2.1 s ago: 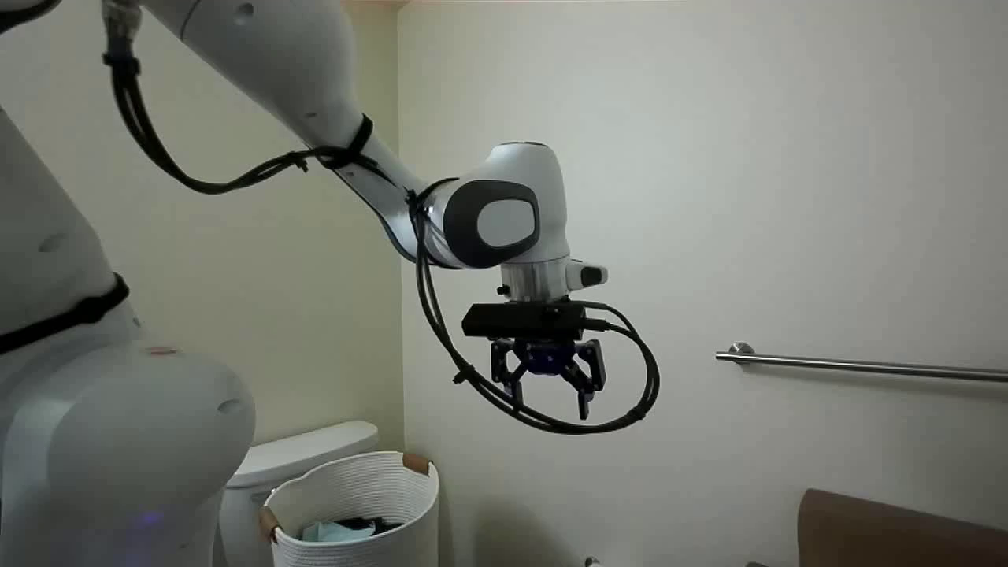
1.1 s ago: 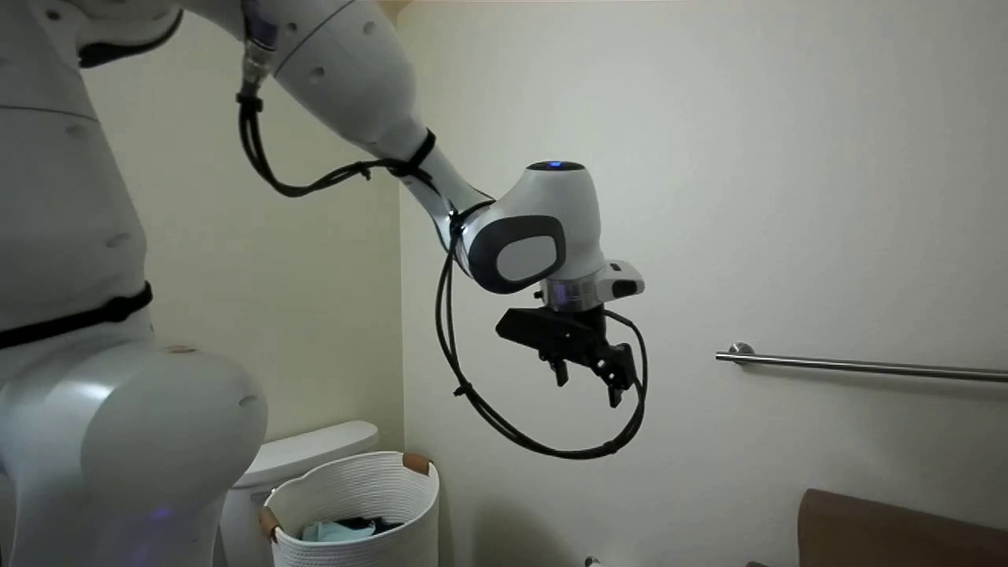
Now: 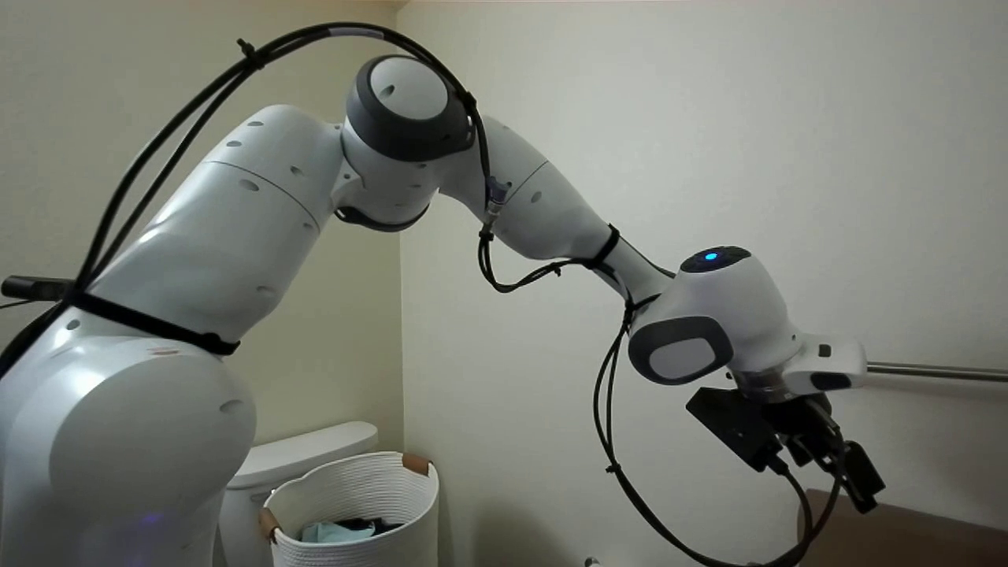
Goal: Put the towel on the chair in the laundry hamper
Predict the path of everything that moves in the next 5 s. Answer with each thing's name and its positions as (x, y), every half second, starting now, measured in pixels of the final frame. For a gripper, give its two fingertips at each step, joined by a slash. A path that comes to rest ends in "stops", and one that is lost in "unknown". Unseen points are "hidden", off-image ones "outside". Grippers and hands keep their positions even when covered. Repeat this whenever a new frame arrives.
gripper: (863, 506)/(807, 464) (875, 548)/(821, 502) outside outside outside outside outside outside outside/(815, 565) (782, 513)/(779, 513) (736, 465)/(733, 465)

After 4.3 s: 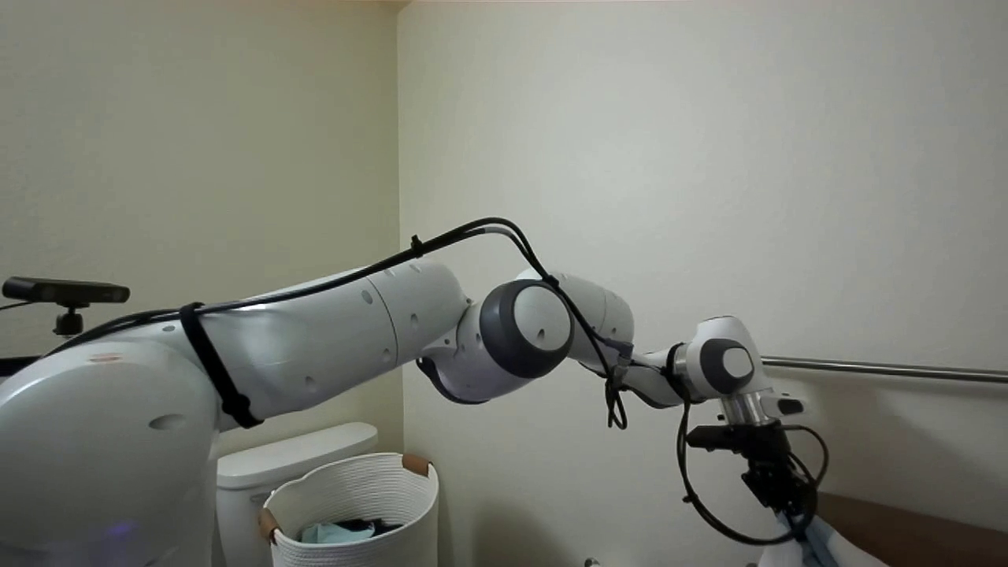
blue and white striped towel: (822, 556) (803, 554) (785, 552) (766, 549) (746, 538) (707, 517) (653, 497) (598, 478) (542, 460) (495, 434) (452, 405)
gripper: (805, 542)/(800, 541) (754, 482)/(751, 482) (742, 475)/(739, 475) (711, 515)/(708, 514) (670, 486)/(666, 486) (629, 443)/(626, 444) (565, 394)/(563, 395) (494, 361)/(492, 361) (495, 335)/(493, 335) (475, 309)/(473, 309) (441, 295)/(439, 295)

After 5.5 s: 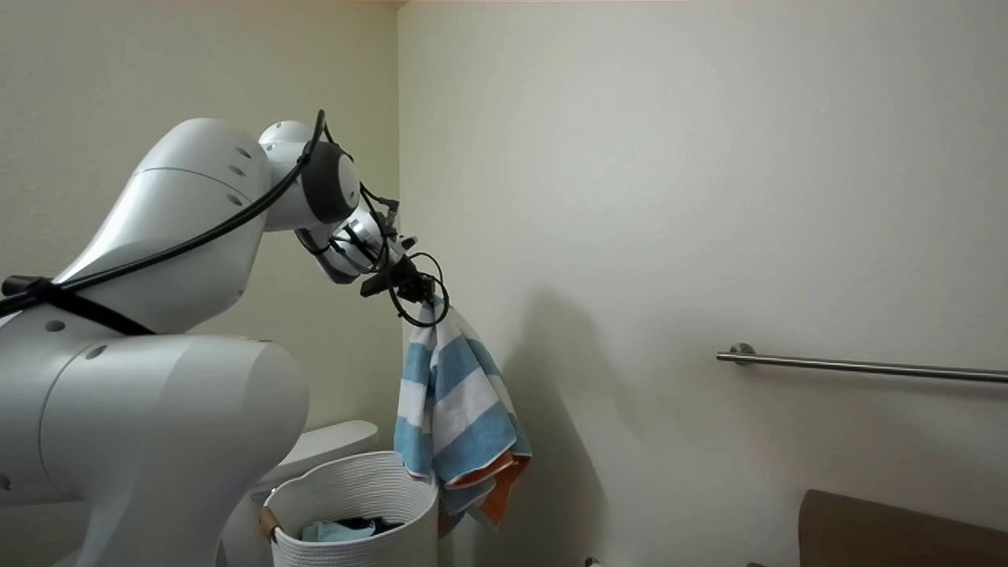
blue and white striped towel: (458, 419) (407, 363) (361, 346) (336, 354) (351, 405) (358, 453) (353, 479) (350, 490) stops
gripper: (436, 308)/(434, 308) (396, 254)/(394, 255) (348, 202)/(347, 203) (330, 209)/(328, 211) (349, 275)/(346, 275) (364, 342)/(361, 342) (381, 409)/(379, 409) (356, 445)/(354, 445) (363, 478)/(350, 475) (381, 458)/(351, 455) (413, 371)/(381, 375)

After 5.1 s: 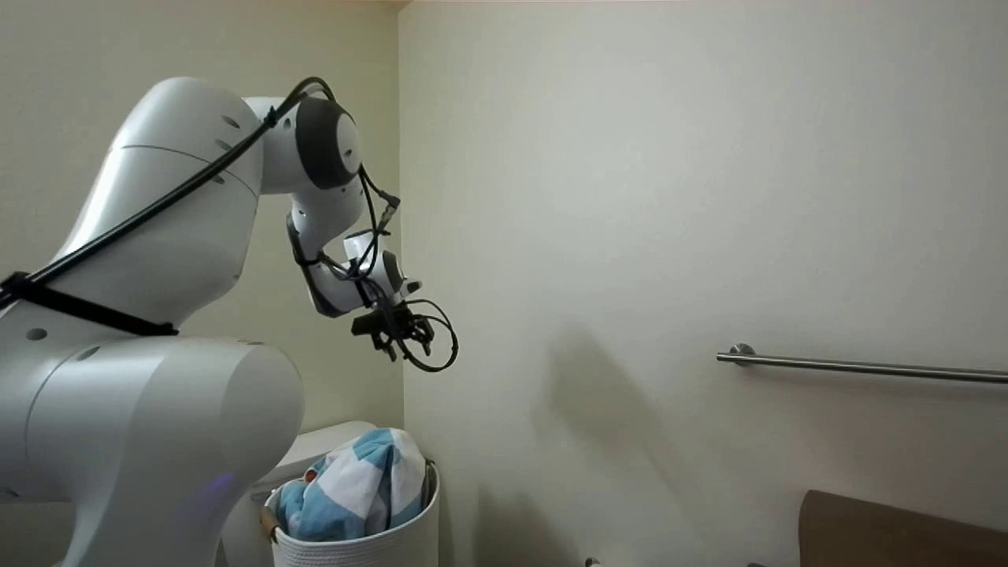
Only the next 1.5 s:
gripper: (427, 354)/(396, 359) (481, 360)/(451, 367) (508, 406)/(474, 411) (536, 419)/(495, 412)

